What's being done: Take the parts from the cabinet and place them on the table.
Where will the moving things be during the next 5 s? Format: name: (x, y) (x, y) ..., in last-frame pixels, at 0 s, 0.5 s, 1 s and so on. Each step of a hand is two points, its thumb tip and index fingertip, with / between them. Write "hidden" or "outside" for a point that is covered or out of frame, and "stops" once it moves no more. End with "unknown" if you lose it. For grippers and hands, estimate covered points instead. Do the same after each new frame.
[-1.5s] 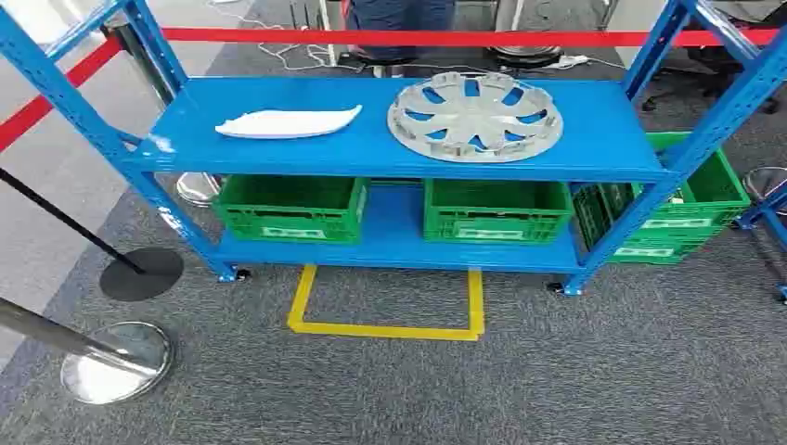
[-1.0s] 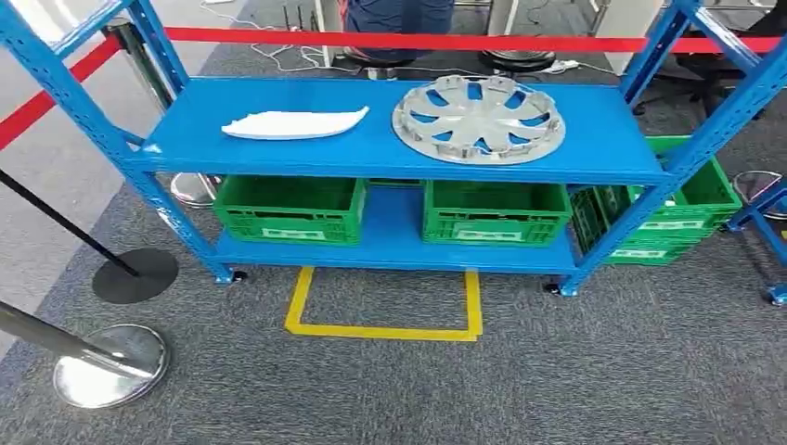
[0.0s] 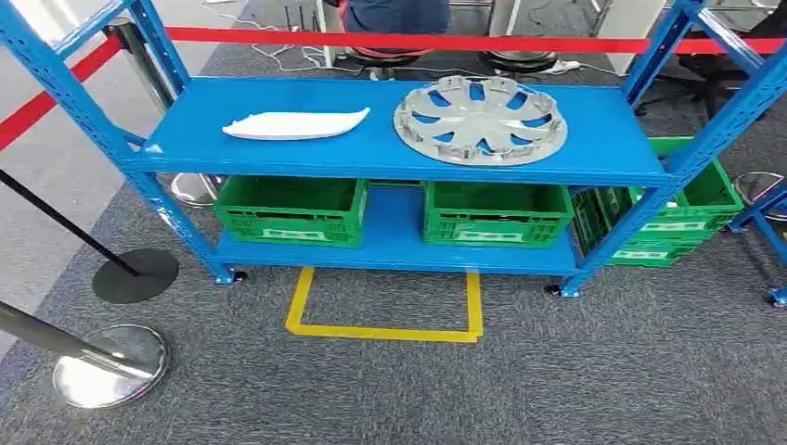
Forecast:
grey hubcap: (481, 120) (483, 127) (485, 135) (487, 141) (486, 147) (486, 152) (488, 156) (482, 161) (472, 162) (487, 166) (474, 166)
left robot hand: outside outside outside (212, 413)/(209, 393) (214, 421)/(210, 403) (216, 429)/(211, 413) (218, 404)/(215, 385) (218, 396)/(214, 376) outside (219, 392)/(216, 371) outside

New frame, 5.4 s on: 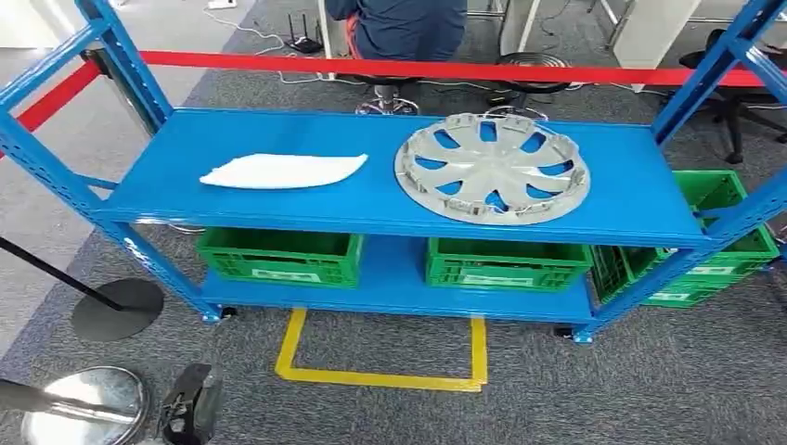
grey hubcap: (493, 170) (467, 166) (491, 171) (461, 168) (488, 177) (483, 181) (478, 185) (480, 188) (484, 192) (489, 194) (494, 197)
right robot hand: outside (562, 411)/(568, 393) outside (537, 412)/(568, 393) outside outside outside outside outside outside outside

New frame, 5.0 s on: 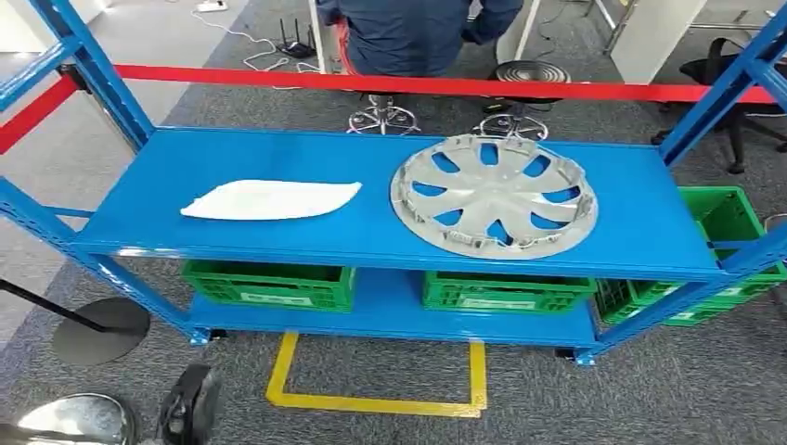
grey hubcap: (494, 197) (486, 204) (494, 211) (472, 216) (491, 221) (473, 222) (484, 224) stops
right robot hand: outside outside outside (552, 418)/(563, 395) outside (531, 409)/(568, 392) outside outside outside outside outside

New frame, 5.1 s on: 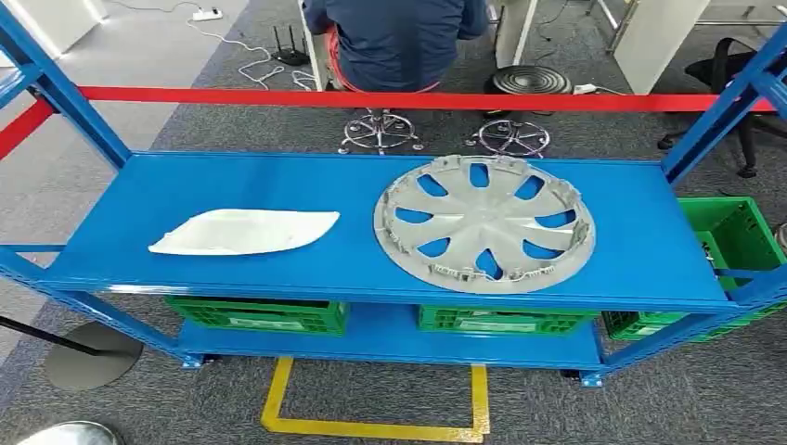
right robot hand: outside outside outside outside outside outside (445, 400)/(469, 365) (434, 376)/(459, 353) (424, 365)/(440, 343) (416, 372)/(418, 356) (416, 369)/(403, 352)

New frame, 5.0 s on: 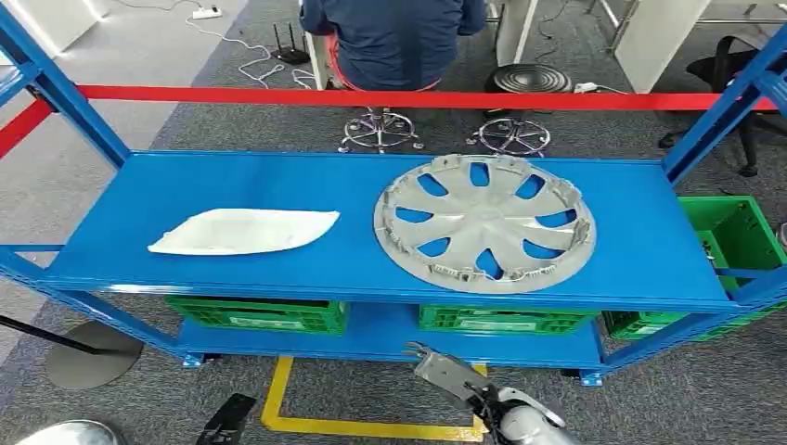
right robot hand: (416, 369)/(403, 352) (421, 369)/(384, 349) (424, 357)/(384, 331) (426, 357)/(378, 336) (432, 355)/(396, 332) (419, 367)/(384, 332) (418, 361)/(405, 320) (422, 349)/(435, 306) (437, 325)/(448, 296) (452, 314)/(460, 284) (492, 291)/(492, 244)

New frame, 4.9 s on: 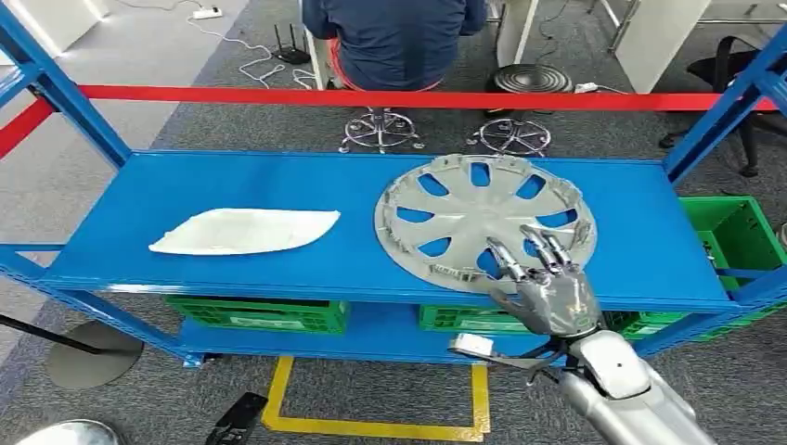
right robot hand: (491, 291)/(489, 246) (496, 288)/(500, 238) (527, 284)/(524, 235) (558, 277)/(548, 230) (553, 271)/(544, 225) (511, 273)/(541, 223) (505, 271)/(540, 223) (497, 277)/(528, 227) (481, 290)/(508, 233) (481, 293)/(508, 234) (491, 290)/(520, 233)

